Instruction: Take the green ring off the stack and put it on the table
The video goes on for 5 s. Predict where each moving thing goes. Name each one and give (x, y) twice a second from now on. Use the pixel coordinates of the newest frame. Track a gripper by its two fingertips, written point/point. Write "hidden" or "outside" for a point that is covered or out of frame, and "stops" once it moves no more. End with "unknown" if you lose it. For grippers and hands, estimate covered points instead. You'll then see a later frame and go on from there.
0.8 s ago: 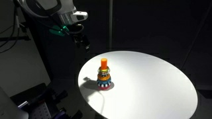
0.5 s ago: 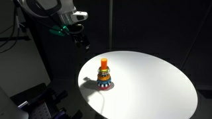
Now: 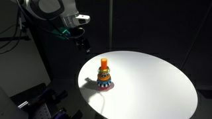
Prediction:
green ring: (104, 69) (104, 69) (104, 69) (104, 69) (104, 69) (104, 69) (105, 69) (107, 69) stops
gripper: (88, 55)/(82, 52) (95, 61)/(89, 57) (99, 67)/(95, 62) (101, 68)/(98, 63) (103, 70)/(99, 65) (104, 73)/(101, 67) (104, 72)/(102, 68) (105, 70)/(104, 67) (105, 69)/(105, 69) (105, 71)/(104, 68) (105, 73)/(103, 66)

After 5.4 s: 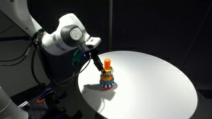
green ring: (107, 69) (107, 69) (107, 69) (111, 68) (114, 67) (116, 64) (116, 58) (119, 61) (131, 80) (136, 86) (136, 88)
gripper: (105, 73)/(103, 66) (106, 74)/(103, 67) (108, 72)/(105, 66) (110, 73)/(107, 68) (113, 69)/(111, 66) (113, 66)/(111, 63) (114, 59)/(112, 57) (113, 54)/(110, 52) (110, 60)/(106, 55) (104, 60)/(100, 55) (103, 58)/(98, 52)

